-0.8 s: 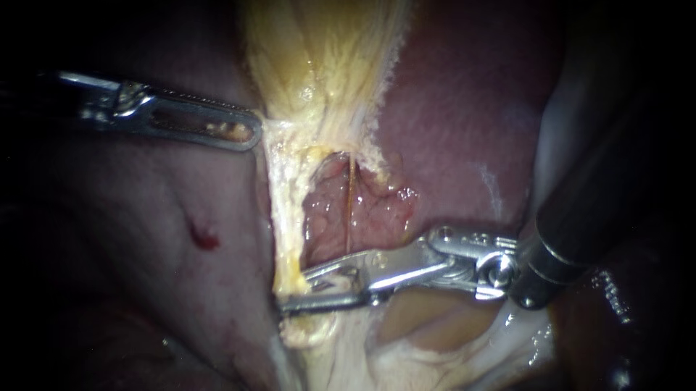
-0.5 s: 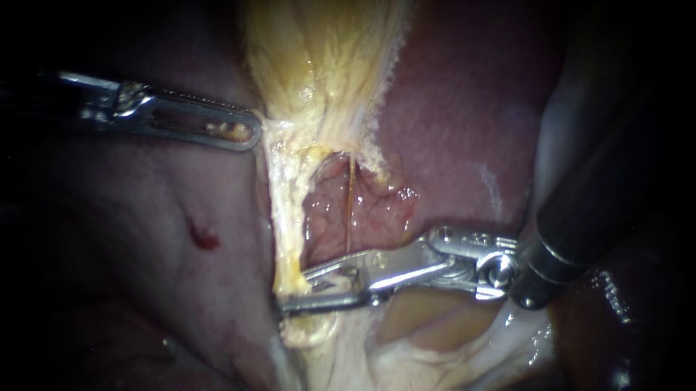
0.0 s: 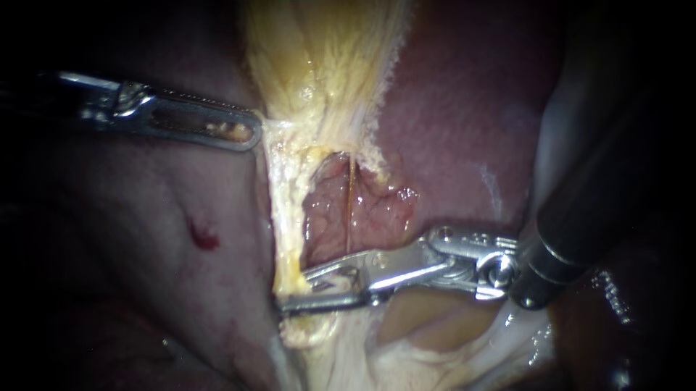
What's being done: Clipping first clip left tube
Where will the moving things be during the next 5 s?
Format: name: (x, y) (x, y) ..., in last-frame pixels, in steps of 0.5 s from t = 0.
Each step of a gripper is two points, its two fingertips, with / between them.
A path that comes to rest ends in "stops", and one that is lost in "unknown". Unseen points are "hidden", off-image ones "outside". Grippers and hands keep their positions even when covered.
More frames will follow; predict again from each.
white surgical clip: (322, 288) (325, 287) (325, 287) (329, 277) (316, 277) (299, 279) (295, 282) (297, 305) stops
right gripper: (280, 307)/(278, 287) (287, 322)/(280, 272) (289, 326)/(281, 270) (292, 316)/(286, 259) (279, 315)/(272, 259) (263, 317)/(252, 262) (259, 320)/(248, 264) (261, 345)/(248, 286) (257, 338)/(248, 291) (254, 330)/(247, 297) (251, 324)/(247, 302)

